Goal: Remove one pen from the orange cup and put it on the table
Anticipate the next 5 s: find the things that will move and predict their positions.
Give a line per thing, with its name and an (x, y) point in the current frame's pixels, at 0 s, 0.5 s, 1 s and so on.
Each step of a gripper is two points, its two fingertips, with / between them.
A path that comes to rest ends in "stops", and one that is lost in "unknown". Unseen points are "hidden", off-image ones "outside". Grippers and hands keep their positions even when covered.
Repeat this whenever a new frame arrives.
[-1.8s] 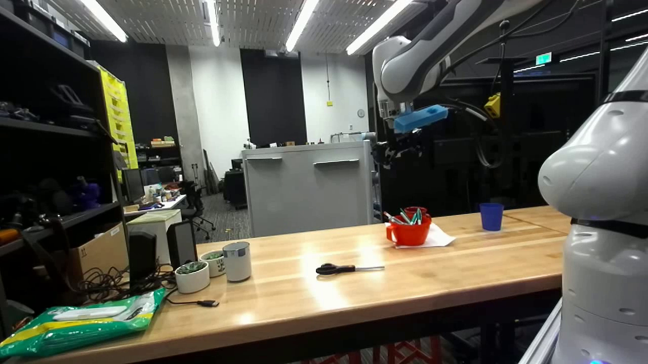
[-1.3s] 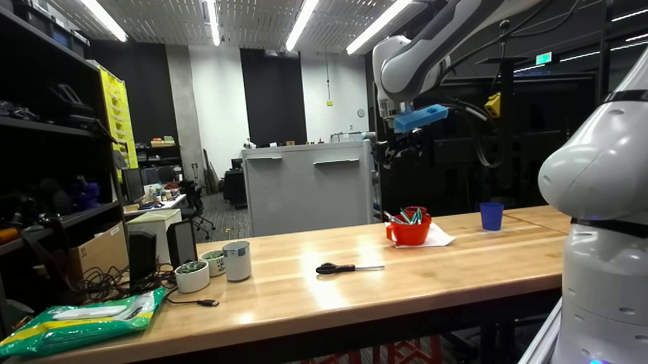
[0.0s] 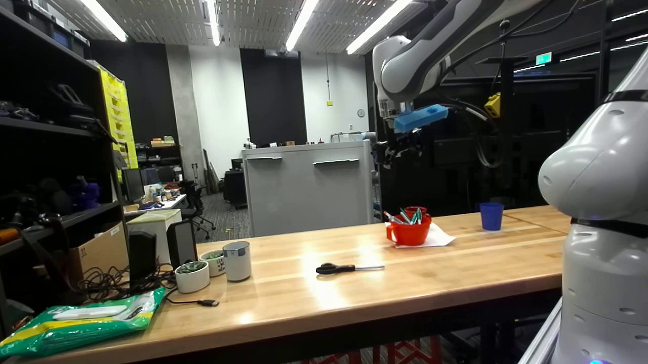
gripper: (415, 166)/(392, 176) (416, 166)/(392, 176) (417, 165)/(393, 172) (415, 167)/(392, 172) (415, 167)/(391, 172) (415, 167)/(391, 172) (415, 167)/(392, 172) (416, 173)/(392, 178) stops

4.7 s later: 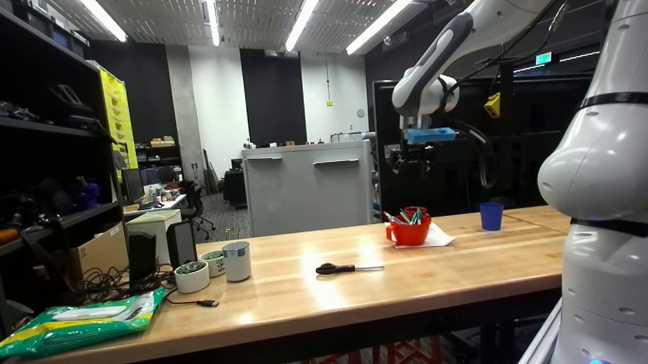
gripper: (422, 178)/(399, 181) (416, 176)/(394, 179) (413, 184)/(391, 186) (417, 194)/(395, 195) (420, 199)/(397, 201) (420, 199)/(397, 201) (420, 199)/(397, 201) (421, 201)/(398, 203) (429, 203)/(406, 205) (428, 206)/(405, 207) (429, 209)/(406, 210)

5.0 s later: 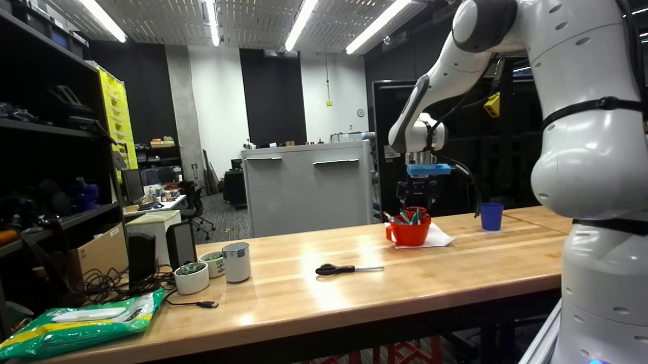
gripper: (429, 209)/(406, 210) (433, 211)/(410, 212) (434, 213)/(411, 213) (434, 213)/(411, 213) (436, 214)/(413, 214) (428, 215)/(417, 215) (419, 216)/(419, 216) (415, 215)/(415, 215) (416, 215)/(408, 215) (424, 211)/(404, 212) (430, 211)/(407, 212)

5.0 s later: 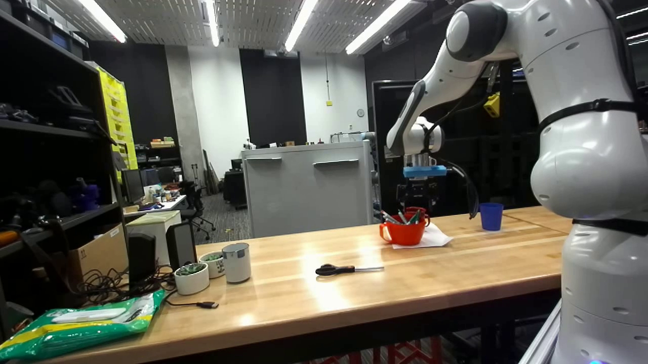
orange cup: (404, 232) (404, 232) (404, 232) (404, 232) (403, 231) (400, 229) (396, 229) (393, 229) stops
gripper: (430, 211)/(407, 212) (429, 212)/(405, 212) (426, 213)/(403, 212) (427, 214)/(404, 213) (431, 216)/(407, 215) (423, 217)/(412, 216) (416, 217)/(416, 217) (412, 216)/(412, 216) (408, 214)/(408, 214) (409, 212)/(406, 212) (417, 211)/(401, 211)

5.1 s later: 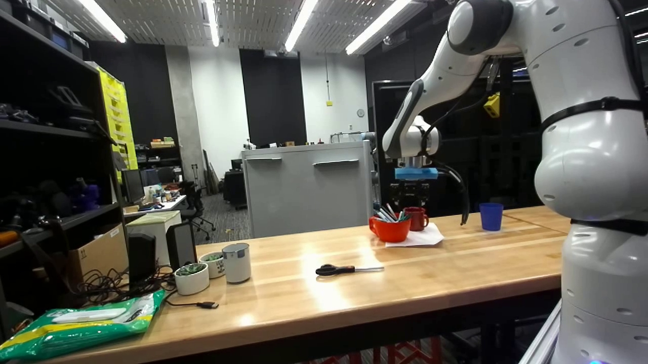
teal pen: (398, 222) (398, 222) (398, 222) (400, 220) (400, 217) (398, 211) (394, 203) (389, 196) (381, 194) (372, 196) (366, 207)
gripper: (419, 211)/(400, 211) (419, 214)/(402, 214) (414, 215)/(407, 215) (412, 212)/(407, 212) (405, 208)/(401, 208) (398, 199)/(395, 199) (395, 190)/(392, 190) (389, 180)/(386, 181) (382, 176)/(379, 176) (370, 178)/(367, 178) (365, 189)/(363, 190)

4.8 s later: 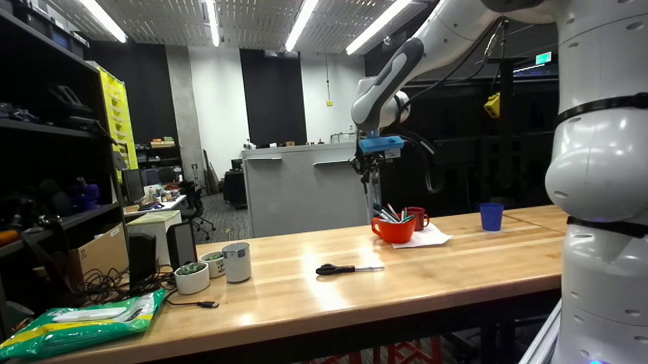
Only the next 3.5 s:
teal pen: (367, 198) (366, 219) (366, 232) (366, 248) stops
gripper: (366, 182)/(363, 182) (363, 204)/(361, 205) (358, 219)/(355, 221) (351, 229)/(349, 231) (346, 229)/(344, 231) (355, 209)/(343, 217) (381, 185)/(360, 188) (415, 179)/(393, 178)

